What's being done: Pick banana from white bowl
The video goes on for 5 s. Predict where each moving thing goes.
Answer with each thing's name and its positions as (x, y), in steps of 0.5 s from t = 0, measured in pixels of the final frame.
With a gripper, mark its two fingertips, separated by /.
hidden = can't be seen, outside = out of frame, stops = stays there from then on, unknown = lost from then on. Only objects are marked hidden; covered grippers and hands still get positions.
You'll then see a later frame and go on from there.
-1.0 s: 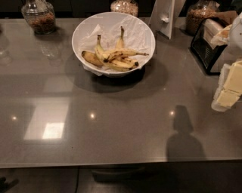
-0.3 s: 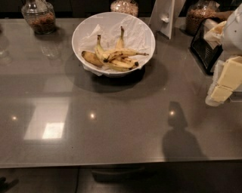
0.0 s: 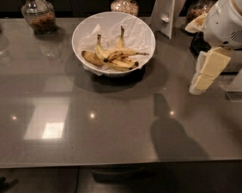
robot gripper: (194, 91)/(186, 29) (173, 77)/(160, 21) (156, 63)/(135, 13) (140, 57)/(116, 10) (137, 57)/(113, 9) (130, 56)/(111, 21) (124, 57)/(112, 36) (126, 61)/(113, 40) (126, 63)/(114, 42) (124, 61)/(113, 43) (121, 60)/(109, 42)

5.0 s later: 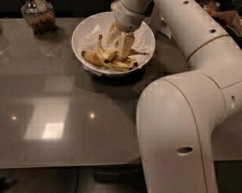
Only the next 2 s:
brown-spotted yellow banana: (124, 54) (123, 53) (123, 49) (124, 44) (125, 39)
robot gripper: (121, 60)/(109, 42) (120, 60)/(110, 45) (120, 56)/(112, 43) (122, 50)/(115, 38) (124, 45)/(118, 33)

